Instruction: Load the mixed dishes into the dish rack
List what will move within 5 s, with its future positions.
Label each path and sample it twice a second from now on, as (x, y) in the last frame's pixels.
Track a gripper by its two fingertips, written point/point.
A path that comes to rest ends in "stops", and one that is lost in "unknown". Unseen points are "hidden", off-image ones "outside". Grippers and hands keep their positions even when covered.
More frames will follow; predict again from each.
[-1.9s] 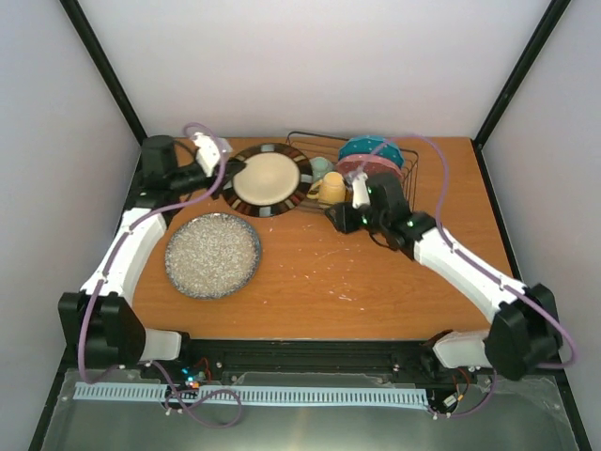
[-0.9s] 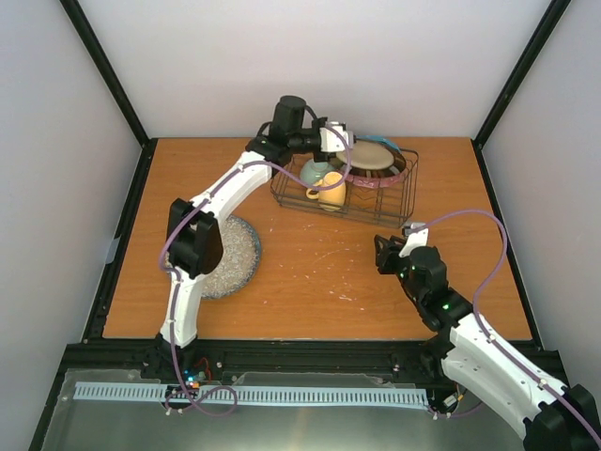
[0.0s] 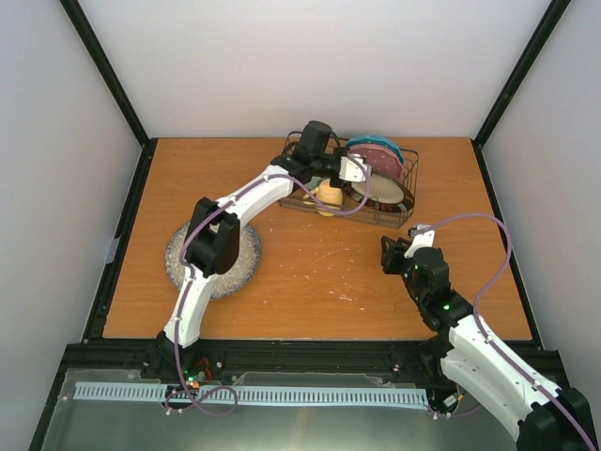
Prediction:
large speckled plate: (213, 256) (213, 256) (213, 256) (213, 256) (213, 256) (213, 256) (213, 256) (213, 256) (217, 253) (223, 251) (228, 251)
yellow mug: (327, 197) (312, 194) stops
robot's left gripper: (368, 168)/(368, 171) (366, 146)/(366, 175) (361, 138)/(365, 174) (275, 72)/(307, 102) (173, 152)/(192, 152) (177, 220)/(198, 212) (163, 232)/(187, 226) (166, 241)/(187, 235) (179, 241)/(186, 239) (189, 236)/(190, 236) (192, 235)/(193, 235)
robot's right gripper: (385, 237)/(399, 238) (385, 236)/(401, 238) (384, 240)/(401, 242) (380, 239)/(396, 239) (290, 248)/(298, 242) (272, 274)/(280, 269) (262, 269)/(272, 266) (254, 263)/(263, 261) (252, 259)/(261, 257) (259, 253)/(268, 253) (268, 253)/(269, 253)

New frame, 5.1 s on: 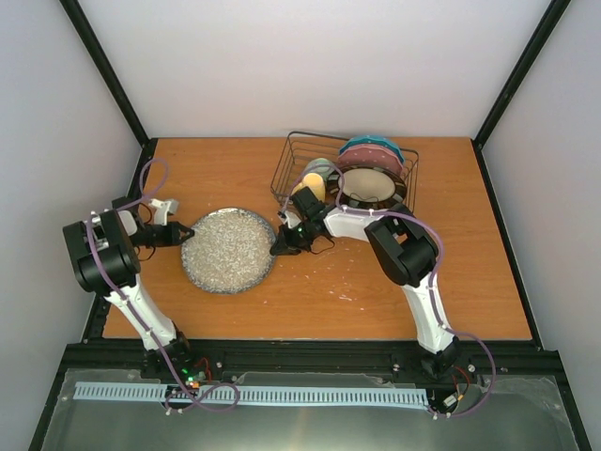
large speckled plate: (229, 251) (238, 247) (245, 247) (250, 241) (256, 239) (263, 247) (277, 257) (285, 263) (287, 264) (287, 260) (287, 256)
robot's left gripper: (194, 234)/(195, 234) (204, 233)/(208, 234) (217, 233)/(219, 233) (222, 215)/(224, 217) (234, 201)/(236, 202) (243, 211)/(244, 212) (251, 227)/(252, 228) (256, 234)/(257, 235) (258, 233)/(258, 234) (261, 223)/(261, 224) (261, 217)/(264, 221)
robot's right gripper: (270, 254)/(271, 254) (277, 245)/(279, 245) (287, 249)/(289, 249) (291, 255)/(292, 255) (285, 260)/(294, 262) (296, 271)/(307, 270) (313, 264)/(324, 261) (314, 244)/(324, 240) (308, 241)/(312, 239) (314, 237)/(315, 236) (316, 235)/(317, 235)

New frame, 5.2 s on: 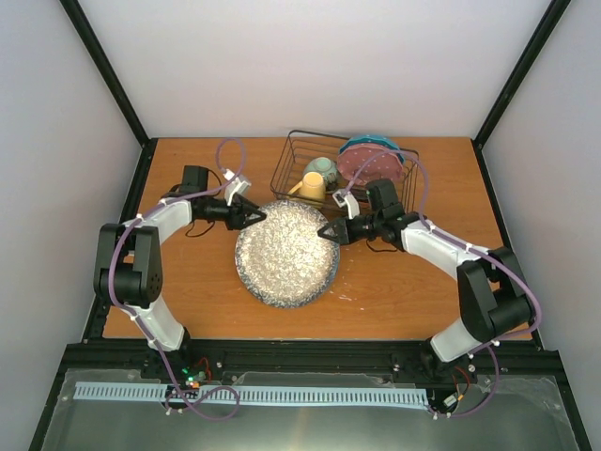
cream plate with dark striped rim: (363, 197) (363, 197) (363, 197) (363, 197) hidden hidden hidden (364, 192) (364, 192) (366, 187) (369, 181)
large speckled plate: (287, 254) (292, 246) (303, 237) (323, 227) (347, 208) (356, 195) (355, 187) (359, 179) (360, 179) (358, 181) (355, 181)
robot's left gripper: (261, 211)/(265, 217) (257, 201)/(268, 215) (237, 171)/(254, 186) (217, 164)/(239, 176) (217, 168)/(240, 179) (219, 173)/(241, 183) (221, 177)/(243, 186) (223, 178)/(244, 187) (224, 179)/(245, 188) (226, 181)/(246, 189) (228, 182)/(247, 189)
robot's right gripper: (318, 232)/(319, 232) (324, 229)/(326, 228) (332, 213)/(333, 212) (356, 210)/(358, 208) (382, 195)/(385, 193) (383, 184)/(385, 182) (379, 175)/(382, 172) (385, 163)/(388, 161) (381, 165)/(383, 163) (374, 170)/(376, 168) (384, 166)/(386, 163)

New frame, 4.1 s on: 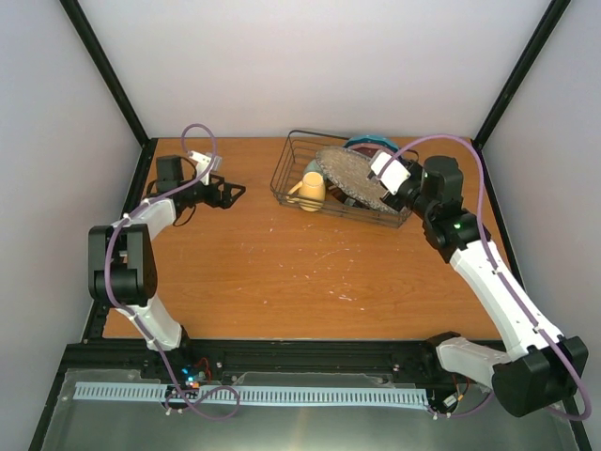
cream plate with dark striped rim: (364, 192) (367, 185) (370, 179) (373, 173) (373, 173) (373, 174) (375, 172) stops
large speckled plate: (360, 180) (357, 181) (355, 182) (352, 182) (354, 186) (358, 187) (364, 181) (366, 184) (369, 186) stops
wire dish rack: (345, 179) (346, 176) (347, 173) (348, 170) (349, 170) (350, 169) (352, 167) (356, 166) stops
yellow mug: (309, 192) (309, 189) (309, 187) (309, 185) (310, 185) (311, 184) (312, 180) (315, 175) stops
pale green cup: (320, 172) (321, 170) (322, 168) (323, 165) (323, 165) (324, 164) (327, 162) (332, 158) stops
pink dotted plate: (371, 164) (371, 162) (372, 159) (372, 156) (372, 155) (373, 154) (375, 153) (380, 151) stops
teal dotted plate: (371, 156) (371, 153) (372, 150) (372, 148) (372, 147) (373, 145) (376, 144) (381, 143) stops
robot's left gripper: (225, 180)/(245, 189) (227, 182)/(246, 190) (229, 180)/(247, 188) (229, 177)/(248, 186) (230, 178)/(248, 186) (230, 179)/(248, 187) (231, 181)/(249, 188) (232, 184)/(249, 190) (234, 184)/(250, 190) (234, 184)/(250, 190) (252, 172)/(269, 182)
robot's right gripper: (380, 165)/(382, 163) (379, 168)/(381, 165) (385, 166)/(387, 163) (381, 179)/(382, 176) (385, 189)/(386, 186) (384, 191)/(386, 188) (393, 179)/(395, 176) (398, 184)/(400, 182) (410, 191)/(418, 182) (407, 197)/(425, 182) (414, 197)/(439, 186)

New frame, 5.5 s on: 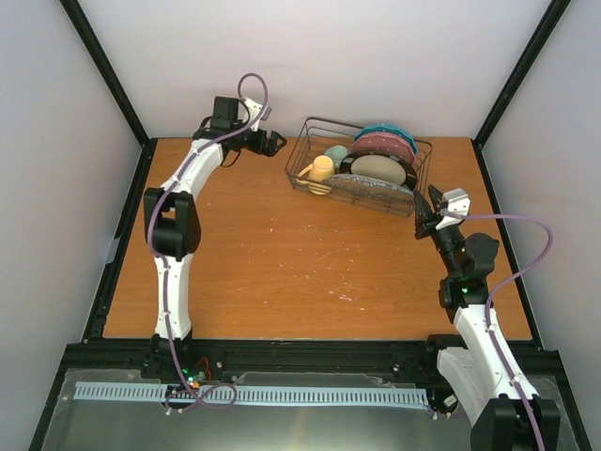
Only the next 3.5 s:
large speckled plate: (370, 187) (370, 187) (370, 187) (371, 188) (373, 190) (378, 197) stops
yellow mug: (318, 175) (318, 175) (321, 176) (322, 176) (323, 178) (324, 191) stops
pale green cup: (335, 159) (335, 159) (335, 159) (335, 159) (335, 161) (331, 171) stops
robot's left gripper: (263, 134)/(286, 143) (285, 150)/(308, 160) (294, 155)/(314, 165) (294, 163)/(313, 171) (294, 171)/(305, 175) (290, 190)/(299, 194) (287, 201)/(300, 207) (251, 138)/(282, 151)
robot's right gripper: (417, 190)/(430, 186) (421, 190)/(436, 189) (422, 191)/(436, 190) (422, 192)/(436, 190) (423, 192)/(438, 190) (430, 192)/(446, 191) (434, 193)/(452, 193) (419, 191)/(441, 191)

